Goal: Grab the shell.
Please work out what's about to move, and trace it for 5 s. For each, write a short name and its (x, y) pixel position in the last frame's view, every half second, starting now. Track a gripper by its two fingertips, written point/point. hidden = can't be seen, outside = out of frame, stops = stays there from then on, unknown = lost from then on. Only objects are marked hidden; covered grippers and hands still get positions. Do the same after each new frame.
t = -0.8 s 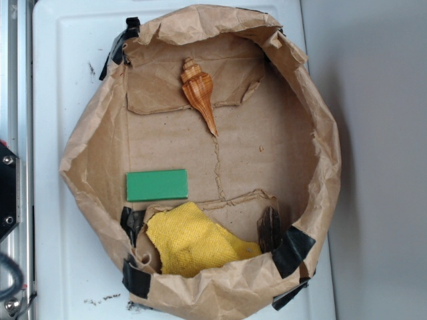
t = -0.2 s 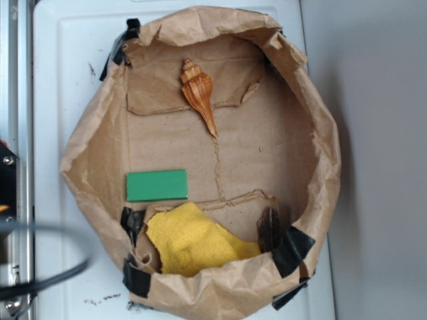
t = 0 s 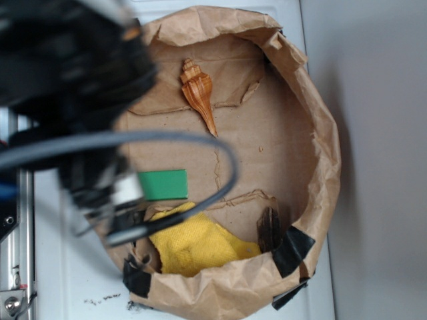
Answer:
orange-brown spiral shell: (199, 93) (199, 93) (199, 93) (199, 93) (199, 93) (199, 93) (199, 93) (198, 94) (194, 96) (192, 98) (197, 97)
black robot gripper: (120, 177)/(67, 107) (239, 106)/(176, 46) (266, 88)/(201, 31) (272, 85)/(203, 31) (266, 88)/(202, 43) (257, 94)/(200, 57) (250, 96)/(197, 66) (246, 98)/(192, 71) (237, 106)/(182, 78) (223, 115)/(172, 87) (218, 113)/(172, 86)

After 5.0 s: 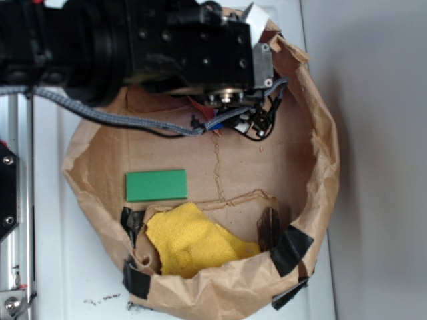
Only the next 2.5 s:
orange-brown spiral shell: (197, 97) hidden hidden (206, 112) (200, 112) (194, 112)
black robot gripper: (218, 113)/(172, 86) (220, 116)/(183, 91) (220, 117)/(191, 96) (220, 117)/(193, 99) (214, 119)/(187, 98) (209, 121)/(183, 98)

